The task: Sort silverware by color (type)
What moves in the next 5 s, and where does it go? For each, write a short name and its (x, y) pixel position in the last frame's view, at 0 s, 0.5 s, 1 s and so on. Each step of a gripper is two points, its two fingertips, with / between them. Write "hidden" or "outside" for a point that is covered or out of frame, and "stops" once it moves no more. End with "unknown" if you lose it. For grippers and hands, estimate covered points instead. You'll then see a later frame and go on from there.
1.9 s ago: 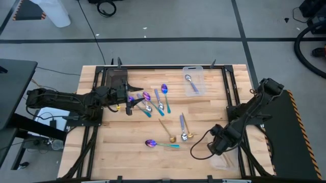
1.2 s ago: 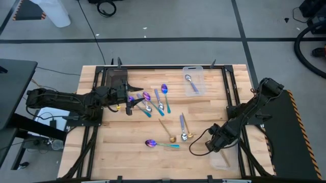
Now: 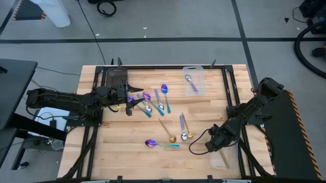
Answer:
robot's left gripper: (144, 90)/(145, 98) (144, 90)/(145, 99) (144, 92)/(145, 100) (144, 100)/(145, 108) (144, 105)/(144, 113) (144, 106)/(144, 113) (143, 110)/(143, 117) (138, 112)/(139, 119) (141, 109)/(142, 116) (147, 108)/(148, 115) (150, 109)/(150, 115)
robot's right gripper: (218, 148)/(221, 147) (215, 150)/(218, 148) (213, 146)/(216, 144) (206, 139)/(209, 137) (196, 130)/(198, 128) (185, 125)/(186, 122) (177, 124)/(178, 120) (170, 120)/(170, 116) (170, 118)/(171, 115) stops

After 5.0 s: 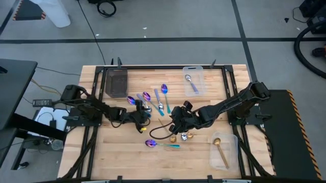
silver spoon: (145, 103) (144, 104) (144, 104) (144, 104) (145, 106) (146, 107) (147, 106) (149, 104) (149, 104) stops
robot's left gripper: (150, 109)/(150, 115) (151, 109)/(151, 113) (150, 111)/(150, 111) (151, 111)/(151, 112) (150, 111)/(150, 111) (146, 109)/(146, 109) (146, 109)/(146, 109) (143, 107)/(143, 107) (142, 108)/(142, 108) (142, 109)/(142, 109) (146, 107)/(145, 113)
robot's right gripper: (170, 116)/(172, 113) (169, 116)/(171, 113) (169, 116)/(171, 113) (169, 114)/(171, 111) (167, 113)/(169, 109) (163, 113)/(164, 109) (157, 111)/(158, 106) (152, 109)/(153, 102) (148, 106)/(149, 100) (148, 106)/(148, 103) (149, 108)/(149, 106)

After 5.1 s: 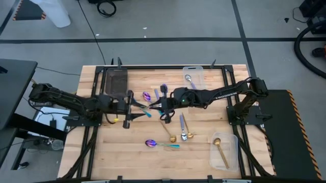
silver spoon: (151, 106) (152, 101) (152, 96) (160, 83) (169, 74) (178, 71) (186, 73) (191, 77) (192, 82) stops
robot's left gripper: (147, 106)/(146, 114) (145, 103)/(146, 109) (145, 103)/(146, 109) (144, 102)/(146, 108) (144, 103)/(145, 109) (144, 105)/(145, 111) (143, 106)/(144, 111) (143, 107)/(144, 113) (143, 107)/(144, 112) (143, 107)/(144, 113) (138, 108)/(139, 114)
robot's right gripper: (150, 108)/(149, 106) (151, 104)/(151, 103) (153, 95)/(153, 93) (160, 84)/(161, 82) (170, 77)/(171, 76) (181, 74)/(182, 73) (189, 75)/(190, 74) (194, 82)/(195, 81) (195, 86)/(196, 85) (194, 86)/(197, 85) (191, 85)/(194, 83)

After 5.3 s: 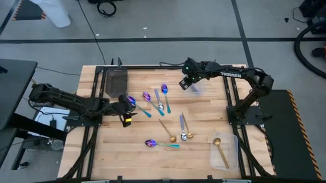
iridescent rainbow spoon: (139, 106) (139, 106) (139, 106) (139, 106) (140, 107) (140, 106) (141, 105) (140, 101) (139, 92) (137, 83) (133, 74)
robot's left gripper: (136, 108)/(137, 113) (135, 108)/(136, 113) (138, 104)/(138, 110) (138, 106)/(137, 109) (137, 109)/(137, 109) (139, 107)/(138, 107) (139, 106)/(139, 106) (140, 102)/(140, 102) (139, 91)/(139, 92) (139, 80)/(139, 81) (132, 66)/(133, 66)
robot's right gripper: (185, 82)/(187, 80) (177, 89)/(179, 86) (173, 100)/(175, 97) (172, 105)/(174, 102) (171, 107)/(173, 104) (172, 108)/(173, 104) (170, 107)/(172, 103) (165, 105)/(166, 102) (159, 96)/(160, 91) (162, 85)/(165, 81) (163, 87)/(165, 83)

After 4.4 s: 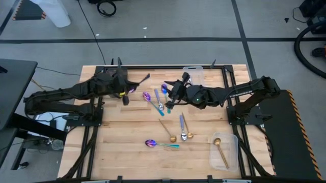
iridescent rainbow spoon: (138, 84) (134, 76) (130, 67) (127, 63) (125, 68) (121, 73) (118, 77) (116, 80) stops
robot's left gripper: (139, 84)/(139, 84) (134, 68)/(134, 68) (129, 62)/(129, 62) (128, 64)/(128, 64) (124, 70)/(124, 70) (122, 75)/(122, 75) (118, 79)/(118, 79) (116, 80)/(117, 81) (116, 82)/(117, 83) stops
robot's right gripper: (162, 86)/(164, 82) (163, 87)/(165, 83) (164, 89)/(166, 85) (176, 87)/(179, 83) (174, 86)/(177, 82) (172, 86)/(175, 82) (167, 90)/(169, 86) (169, 97)/(171, 93) (170, 100)/(172, 96) stops

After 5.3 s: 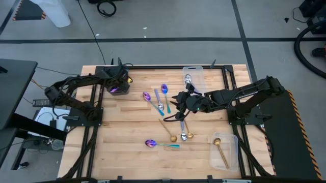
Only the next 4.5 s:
robot's left gripper: (118, 83)/(119, 83) (118, 83)/(121, 84) (120, 80)/(124, 82) (126, 77)/(130, 80) (136, 86)/(139, 89) (146, 92)/(147, 96) (152, 96)/(152, 101) (152, 102)/(151, 106) (152, 101)/(151, 105) (154, 100)/(152, 103)
robot's right gripper: (170, 102)/(172, 98) (170, 102)/(172, 98) (170, 102)/(172, 98) (173, 103)/(175, 99) (175, 103)/(176, 99) (174, 104)/(176, 100) (175, 109)/(176, 105) (173, 104)/(175, 100) (172, 97)/(174, 94) (171, 96)/(173, 92)

